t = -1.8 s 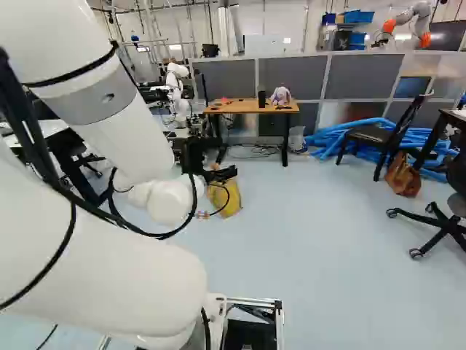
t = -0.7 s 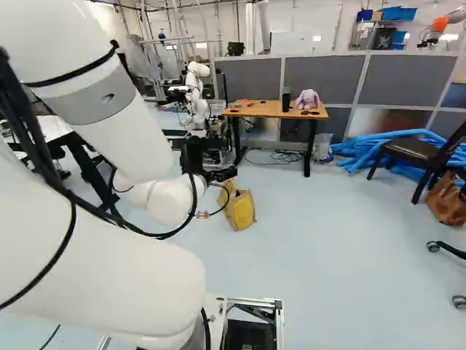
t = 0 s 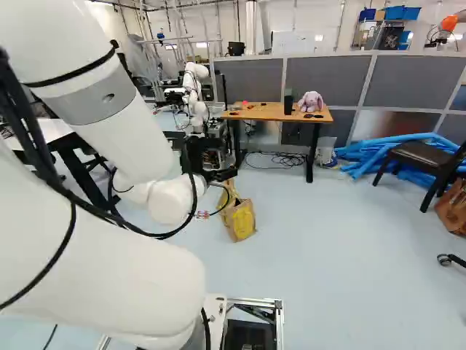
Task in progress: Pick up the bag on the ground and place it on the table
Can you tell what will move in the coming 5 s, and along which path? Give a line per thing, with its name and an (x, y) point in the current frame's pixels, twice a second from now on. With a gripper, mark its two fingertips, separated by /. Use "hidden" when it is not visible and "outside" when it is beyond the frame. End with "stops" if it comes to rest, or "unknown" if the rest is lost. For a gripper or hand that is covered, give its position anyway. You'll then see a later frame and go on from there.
brown and yellow tote bag: (237, 216) (236, 223) (234, 232) (233, 241) (231, 251) (229, 260) stops
black two-finger gripper: (191, 144)/(207, 175) (191, 144)/(207, 175) (191, 144)/(207, 175) (191, 144)/(207, 175) (191, 144)/(207, 175) (191, 144)/(207, 175) (190, 146)/(209, 173) (188, 151)/(210, 170) (186, 157)/(211, 167) (184, 168)/(212, 173) (187, 178)/(215, 179)

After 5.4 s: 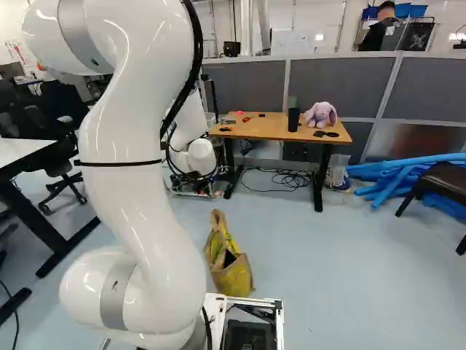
black two-finger gripper: (190, 184)/(218, 183) (197, 193)/(224, 190) (202, 201)/(229, 196) (204, 206)/(231, 201) (205, 211)/(232, 206) (206, 215)/(233, 210) (207, 220)/(234, 214) (208, 224)/(236, 218) (209, 228)/(236, 222) (209, 232)/(236, 226) (210, 236)/(237, 230)

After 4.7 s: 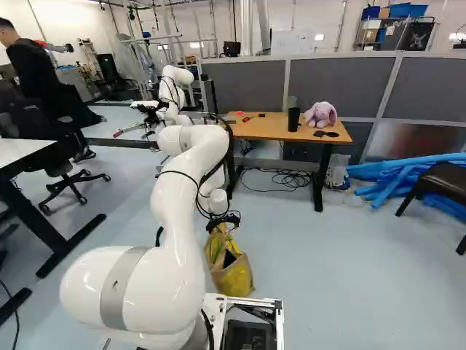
brown and yellow tote bag: (229, 262) (229, 264) (229, 265) (229, 266) (229, 267) (229, 267) (229, 265) (230, 263) (231, 258) (232, 252) (234, 245)
black two-finger gripper: (210, 233)/(237, 227) (211, 237)/(237, 231) (212, 241)/(237, 235) (217, 243)/(234, 239) (223, 246)/(229, 244) (224, 246)/(228, 244) (224, 241)/(228, 240) (224, 237)/(228, 235) (224, 231)/(228, 230) (224, 225)/(228, 224) (225, 219)/(230, 217)

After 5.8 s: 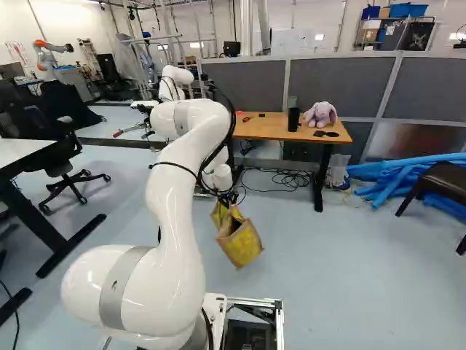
brown and yellow tote bag: (237, 235) (238, 232) (240, 230) (241, 227) (241, 223) (240, 218) (240, 214) (240, 210) (240, 207) (240, 204) (239, 202)
black two-finger gripper: (227, 209)/(232, 207) (228, 205)/(233, 203) (229, 201)/(234, 200) (228, 197)/(234, 196) (228, 193)/(233, 191) (227, 188)/(232, 186) (226, 183)/(232, 181) (226, 178)/(232, 176) (225, 174)/(232, 171) (225, 170)/(232, 167) (224, 166)/(232, 164)

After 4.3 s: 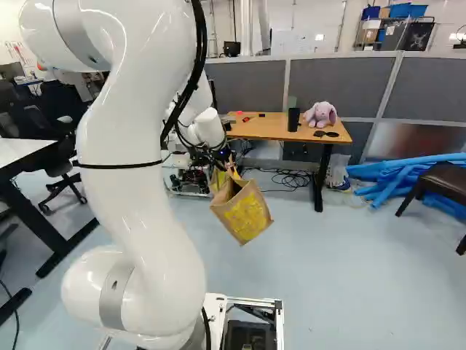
brown and yellow tote bag: (240, 206) (240, 203) (238, 201) (238, 201) (237, 199) (235, 194) (233, 188) (232, 181) (232, 175) (231, 168) (230, 161)
black two-finger gripper: (225, 171)/(232, 168) (224, 167)/(232, 165) (224, 163)/(233, 163) (223, 162)/(234, 164) (223, 159)/(234, 162) (222, 152)/(234, 156) (220, 145)/(234, 151) (220, 138)/(233, 143) (219, 130)/(233, 135) (220, 122)/(233, 126) (225, 114)/(234, 115)

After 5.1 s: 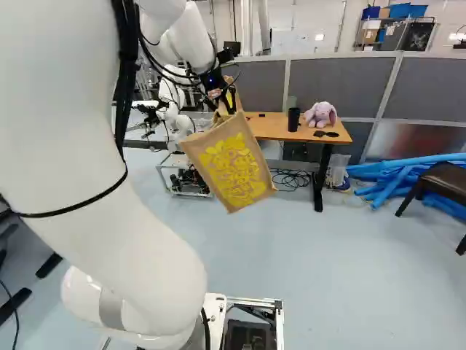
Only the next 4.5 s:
brown and yellow tote bag: (230, 159) (228, 151) (224, 142) (219, 134) (216, 132) stops
black two-finger gripper: (226, 113)/(234, 113) (227, 103)/(234, 101) (226, 91)/(233, 88) (223, 77)/(231, 72) (221, 72)/(230, 68) stops

